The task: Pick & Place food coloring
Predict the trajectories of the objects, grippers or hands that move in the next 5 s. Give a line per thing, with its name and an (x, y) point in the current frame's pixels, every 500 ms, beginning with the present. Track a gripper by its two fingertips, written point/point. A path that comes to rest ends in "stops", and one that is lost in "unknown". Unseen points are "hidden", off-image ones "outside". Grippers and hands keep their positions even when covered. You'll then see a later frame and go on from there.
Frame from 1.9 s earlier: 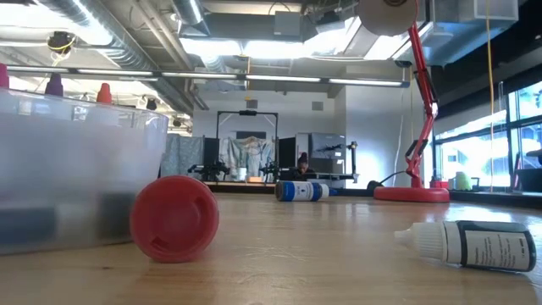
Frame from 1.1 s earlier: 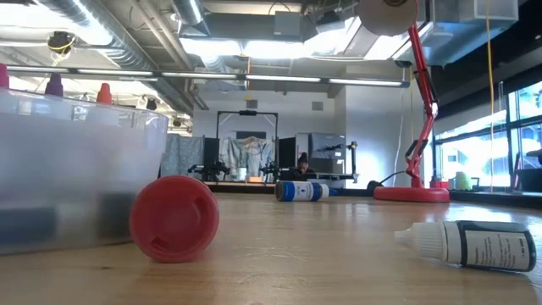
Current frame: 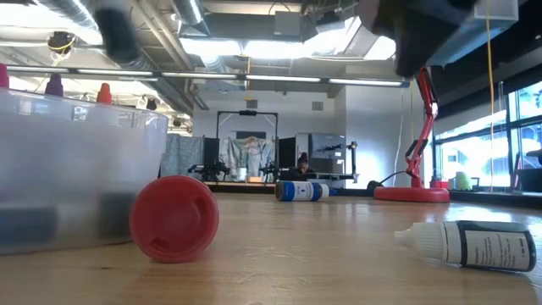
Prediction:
dark green food coloring bottle with white cap: (473, 245) (473, 245) (473, 245) (461, 242) (462, 211) hidden hidden hidden hidden hidden hidden
robot's left gripper: (114, 8)/outside (42, 95)/(40, 90) (64, 102)/(66, 97) (66, 102)/(68, 97) (65, 104)/(69, 93) (137, 54)/(149, 20) outside outside outside outside outside
robot's right gripper: (468, 4)/(411, 75) (540, 160)/(456, 182) (532, 221)/(449, 228) (509, 273)/(453, 263) (494, 257)/(470, 254) (445, 77)/(431, 91) outside outside outside outside outside

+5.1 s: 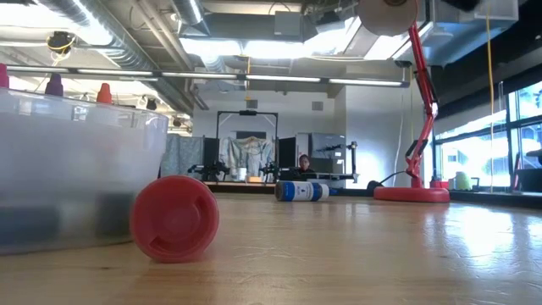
robot's left gripper: outside outside outside outside outside outside (43, 45)/(38, 11) outside (278, 13)/outside (297, 56)/(257, 32) (282, 107)/(218, 103)
robot's right gripper: outside outside/(416, 38) (380, 43)/(379, 76) (378, 61)/(377, 91) (376, 60)/(376, 90) (365, 45)/(369, 81) (292, 17)/(307, 75) (354, 135)/(363, 163) (465, 191)/(460, 203) (476, 206)/(467, 208) (468, 208)/(460, 207)

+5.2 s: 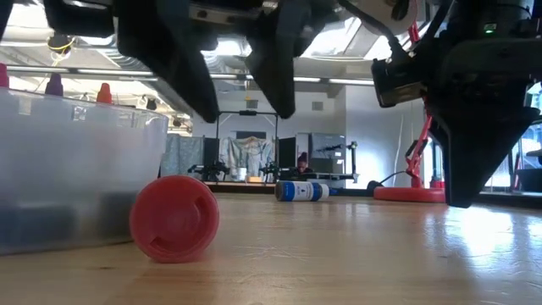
red food coloring bottle with orange tip: (174, 219) (174, 219) (174, 219) (174, 219) (174, 219) (174, 219) (172, 219) (161, 216) (126, 206) (126, 206) (128, 195)
translucent plastic bin of bottles: (80, 172) (71, 172) (63, 173) (56, 173) stops
robot's left gripper: (285, 114)/(213, 118) (228, 143)/(155, 146) (146, 171)/(92, 169) (247, 109)/(204, 115) (270, 102)/(207, 108) (272, 104)/(187, 103) (254, 142)/(170, 150) (262, 168)/(188, 183) (250, 159)/(212, 164) (213, 170)/(230, 167) (192, 207)/(210, 208)
robot's right gripper: (460, 207)/(454, 206) (455, 206)/(450, 206) (454, 205)/(448, 206) (454, 205)/(449, 206) (456, 206)/(449, 206) (465, 208)/(453, 207) (509, 216)/(491, 212) outside/(531, 212) outside/(531, 214) outside/(518, 216) outside/(522, 216)

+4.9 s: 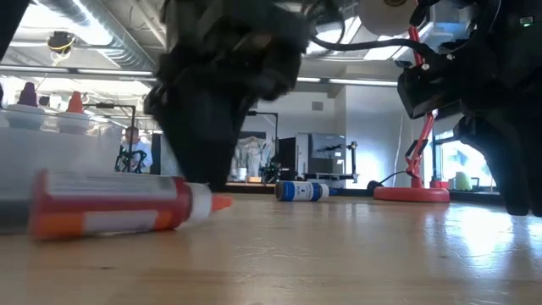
red food coloring bottle with orange tip: (123, 204) (148, 159) (174, 114) (146, 90) (118, 66) (106, 72) (106, 99) (106, 115) hidden hidden hidden
translucent plastic bin of bottles: (56, 173) (56, 173) (56, 173) (56, 173) (56, 173) (59, 173) (65, 173) stops
robot's left gripper: (200, 190)/(218, 188) (181, 227)/(194, 232) (243, 145)/(255, 138) outside outside (135, 41)/(140, 35) (142, 78)/(148, 78) (138, 92)/(146, 93) (139, 89)/(146, 90) (144, 53)/(151, 53) outside
robot's right gripper: outside/(523, 216) outside/(522, 216) outside/(522, 216) (530, 216)/(508, 215) (503, 210)/(492, 213) (430, 160)/(423, 187) (436, 159)/(429, 188) stops

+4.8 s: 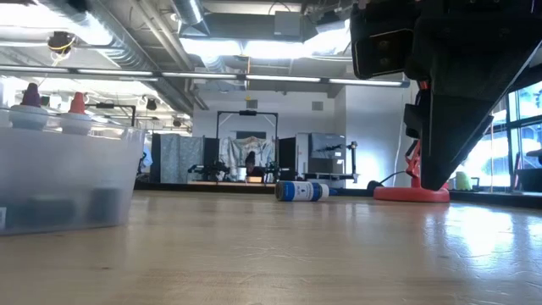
robot's left gripper: (90, 14)/(87, 12) (56, 11)/outside (51, 15)/(42, 2) (22, 50)/outside (82, 55)/(44, 42) (94, 53)/(64, 43) (82, 54)/(46, 39) (95, 59)/(59, 43) (70, 107)/(23, 105) (57, 153)/(23, 163) (57, 184)/(23, 197)
robot's right gripper: (439, 159)/(429, 187) (433, 160)/(419, 186) (443, 160)/(427, 187) (443, 160)/(427, 187) (431, 161)/(418, 186) (420, 163)/(409, 185) (422, 163)/(408, 185) (417, 163)/(406, 184) (406, 165)/(397, 184) stops

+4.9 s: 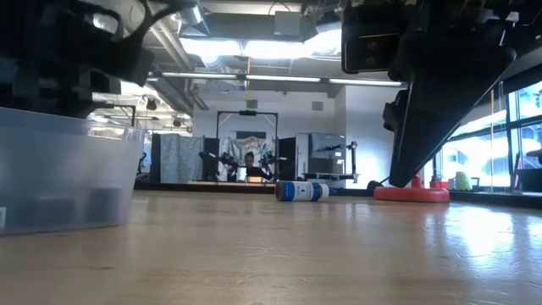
red food coloring bottle with orange tip: hidden hidden (103, 137) (118, 56) hidden hidden hidden hidden hidden hidden hidden
robot's left gripper: (59, 177)/(27, 190) (70, 190)/(40, 201) (64, 175)/(40, 180) (135, 63)/(127, 62) outside outside outside outside outside outside outside
robot's right gripper: (405, 167)/(395, 185) (406, 168)/(396, 185) (406, 168)/(396, 185) (407, 161)/(395, 180) outside outside outside outside outside outside outside

